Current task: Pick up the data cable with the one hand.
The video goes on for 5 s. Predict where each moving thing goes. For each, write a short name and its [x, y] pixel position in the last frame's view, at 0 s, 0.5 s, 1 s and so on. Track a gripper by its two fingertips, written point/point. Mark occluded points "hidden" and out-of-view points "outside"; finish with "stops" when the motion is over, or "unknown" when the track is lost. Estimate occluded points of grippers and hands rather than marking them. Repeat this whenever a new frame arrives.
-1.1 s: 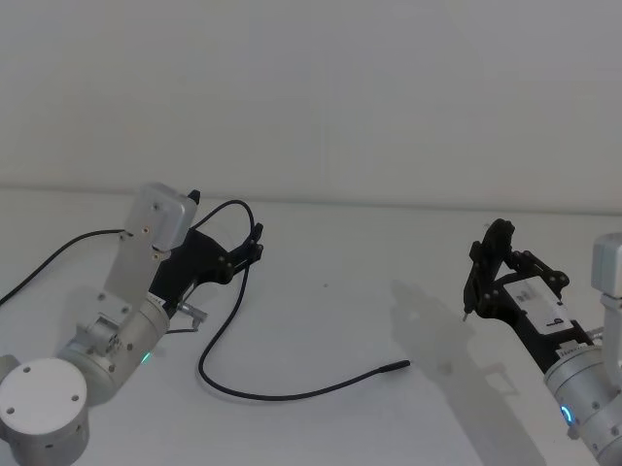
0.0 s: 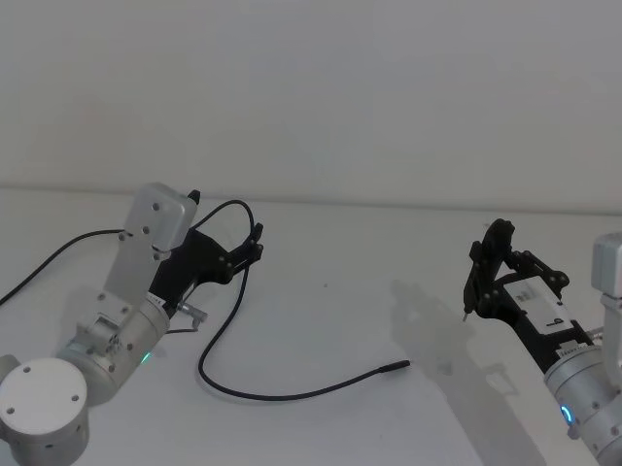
left gripper: [196, 191]/[260, 225] [196, 191]/[260, 225] [205, 192]/[268, 228] [231, 198]/[287, 242] [269, 208]/[314, 268] [288, 238]/[319, 307] [302, 273]/[318, 350] [308, 303]/[313, 384] [302, 326]/[305, 405] [300, 337]/[305, 414] [303, 339]/[308, 413]

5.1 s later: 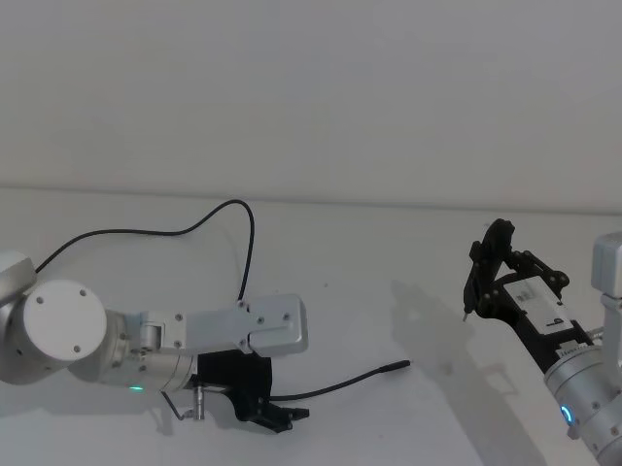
black data cable: [210, 297] [209, 295] [207, 290] [210, 286] [217, 277] [224, 268] stops
black tester pen: [486, 265] [486, 265] [486, 264] [491, 248] [497, 221] [497, 209] [494, 214] [495, 212] stops
left gripper: [304, 339]/[309, 413] [306, 359]/[309, 398] [305, 370]/[306, 386] [309, 363]/[311, 371] [322, 337]/[324, 345] [332, 312]/[334, 321] [334, 304]/[336, 314] stops
right gripper: [475, 245]/[499, 239] [475, 245]/[499, 239] [476, 243]/[499, 238] [480, 227]/[503, 222] [487, 197]/[510, 195] [489, 184]/[512, 184] [487, 188]/[510, 189] [488, 186]/[511, 187] [488, 182]/[511, 183] stops

